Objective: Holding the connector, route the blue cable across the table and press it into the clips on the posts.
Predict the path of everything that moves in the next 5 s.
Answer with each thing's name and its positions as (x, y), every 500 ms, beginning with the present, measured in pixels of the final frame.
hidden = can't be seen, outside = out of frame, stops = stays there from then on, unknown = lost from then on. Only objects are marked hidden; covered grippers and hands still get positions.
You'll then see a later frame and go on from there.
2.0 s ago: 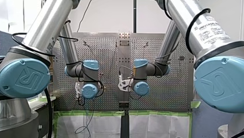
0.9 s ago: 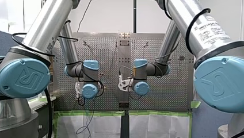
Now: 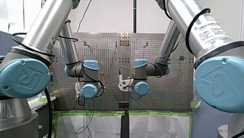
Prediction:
thin blue cable with connector: (87, 116) (87, 116) (87, 116) (87, 116) (87, 116) (87, 116) (88, 119) (90, 120) (89, 119) (89, 115) (85, 109)
robot's left gripper: (99, 83) (99, 83) (99, 83) (99, 83) (100, 83) (100, 83) (104, 87) (104, 88) (102, 86) (99, 79) (95, 68)
robot's right gripper: (130, 82) (130, 82) (130, 82) (130, 82) (130, 82) (130, 82) (127, 86) (127, 96) (125, 95) (122, 77) (119, 63)

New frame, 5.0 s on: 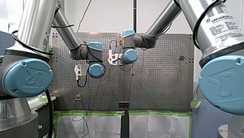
thin blue cable with connector: (85, 109) (82, 104) (82, 101) (81, 100) (80, 98) (77, 97) (76, 96) stops
robot's left gripper: (95, 68) (91, 61) (87, 55) (83, 44) (84, 46) (82, 43) (81, 43) (79, 44) (78, 43) (76, 45) (78, 47)
robot's right gripper: (119, 63) (117, 56) (114, 57) (110, 52) (109, 46) (107, 49) (105, 45) (103, 40) (102, 37) (101, 36) (102, 40)

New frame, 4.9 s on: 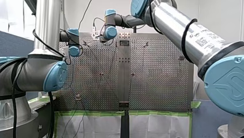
robot's left gripper: (78, 47) (78, 48) (77, 50) (76, 52) (78, 51) (80, 46) (87, 43) (91, 41) (94, 43) (95, 45) (94, 45)
robot's right gripper: (101, 40) (103, 40) (103, 41) (104, 44) (106, 47) (108, 50) (112, 54) (114, 54) stops

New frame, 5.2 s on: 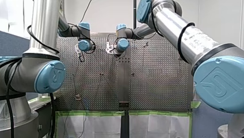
thin blue cable with connector: (76, 92) (76, 92) (75, 91) (74, 88) (74, 87) (74, 86) (75, 85) (76, 85) (77, 84) stops
robot's left gripper: (94, 45) (93, 50) (92, 59) (92, 72) (94, 78) (95, 73) (95, 76) (95, 74) (94, 76) (92, 77) (91, 79)
robot's right gripper: (116, 55) (115, 59) (114, 64) (115, 72) (115, 73) (116, 73) (117, 73) (118, 73) (121, 73) stops

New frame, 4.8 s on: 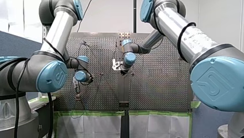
robot's left gripper: (92, 79) (92, 78) (92, 75) (96, 72) (104, 68) (114, 70) (111, 70) (111, 71) (111, 73) (110, 69) (111, 70)
robot's right gripper: (122, 73) (124, 72) (126, 72) (126, 71) (128, 67) stops

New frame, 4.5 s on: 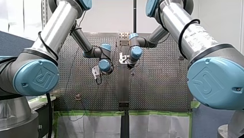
thin blue cable with connector: (80, 80) (80, 80) (80, 80) (80, 80) (81, 79) (81, 78) (81, 76) stops
robot's left gripper: (110, 69) (111, 70) (110, 71) (110, 70) (110, 65) (111, 56) (111, 47) (112, 44) (111, 43) (108, 46) (109, 48)
robot's right gripper: (129, 67) (129, 66) (129, 66) (129, 66) (130, 58) (132, 51) (132, 45) (133, 41) (131, 41) (132, 42) (134, 43)

